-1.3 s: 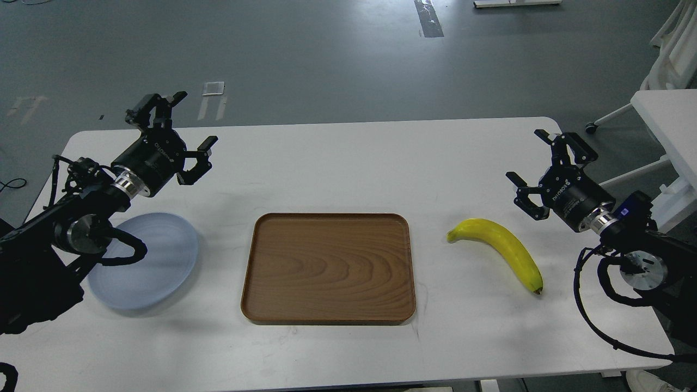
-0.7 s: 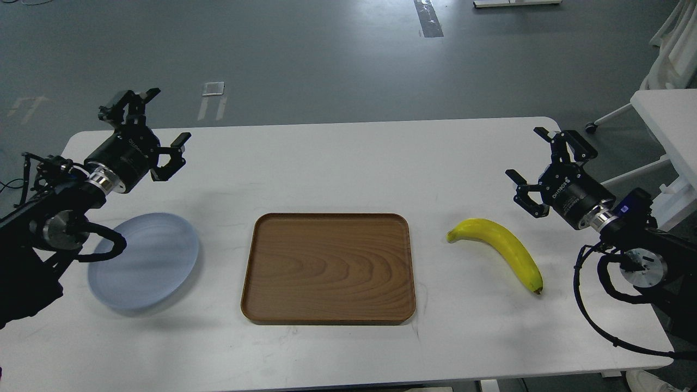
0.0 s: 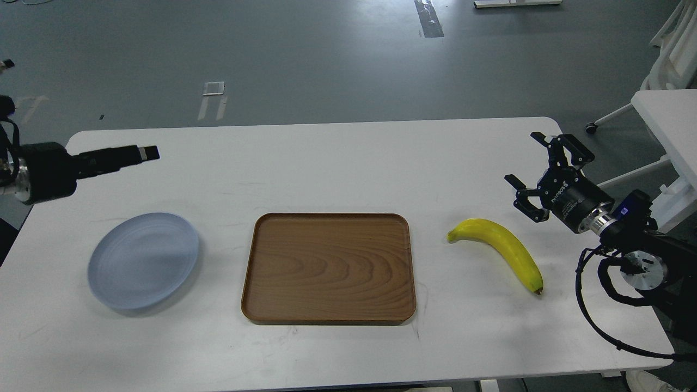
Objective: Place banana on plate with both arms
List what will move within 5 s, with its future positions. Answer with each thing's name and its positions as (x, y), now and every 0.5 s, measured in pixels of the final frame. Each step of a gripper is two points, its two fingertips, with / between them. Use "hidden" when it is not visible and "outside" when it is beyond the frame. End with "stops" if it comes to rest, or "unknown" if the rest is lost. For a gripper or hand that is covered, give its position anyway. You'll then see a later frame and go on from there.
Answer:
light blue plate: (144, 261) (144, 261) (144, 261) (148, 256) (180, 217) (262, 224) (334, 249) (343, 252) stops
robot's left gripper: (157, 150)/(128, 158) (104, 239)/(63, 238) (114, 250)/(85, 253) (104, 255)/(104, 255) (115, 227)/(115, 227) (245, 185)/(245, 185) (322, 215)/(322, 215) (309, 219)/(309, 219) (328, 212)/(298, 202) (262, 47)/(269, 92) (185, 49)/(214, 93)
robot's right gripper: (538, 132)/(512, 172) (532, 135)/(506, 174) (532, 134)/(506, 173) (531, 136)/(506, 175) (531, 135)/(506, 174) (533, 134)/(508, 173) (535, 136)/(510, 175) (535, 137)/(509, 176) (535, 137)/(509, 176) (531, 135)/(505, 174) (490, 118)/(487, 158)

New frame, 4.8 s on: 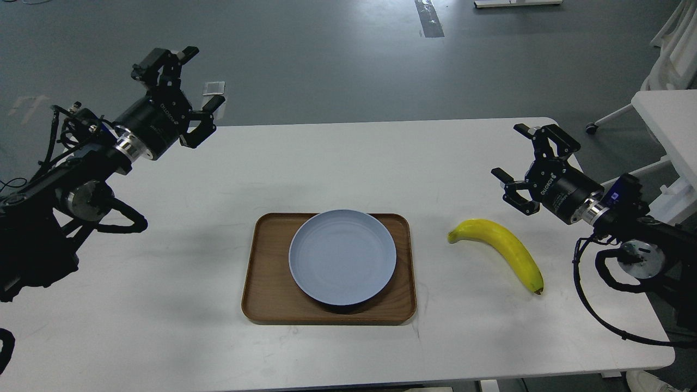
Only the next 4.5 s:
yellow banana: (503, 247) (503, 247) (503, 247) (493, 238) (462, 210) (402, 208) (363, 224) (362, 228) (348, 246) (347, 246)
robot's left gripper: (190, 47)/(217, 91) (193, 47)/(222, 91) (205, 49)/(233, 94) (201, 48)/(229, 92) (195, 45)/(224, 89) (193, 41)/(222, 86) (190, 39)/(220, 84) (184, 38)/(215, 84) stops
robot's right gripper: (520, 124)/(498, 165) (468, 186)/(498, 192) (479, 231)/(509, 211) (483, 245)/(493, 238) (484, 220)/(486, 219) (377, 210)/(380, 208) (361, 219)/(368, 216) (354, 219)/(369, 215) (350, 226)/(379, 220) (324, 146)/(354, 159)

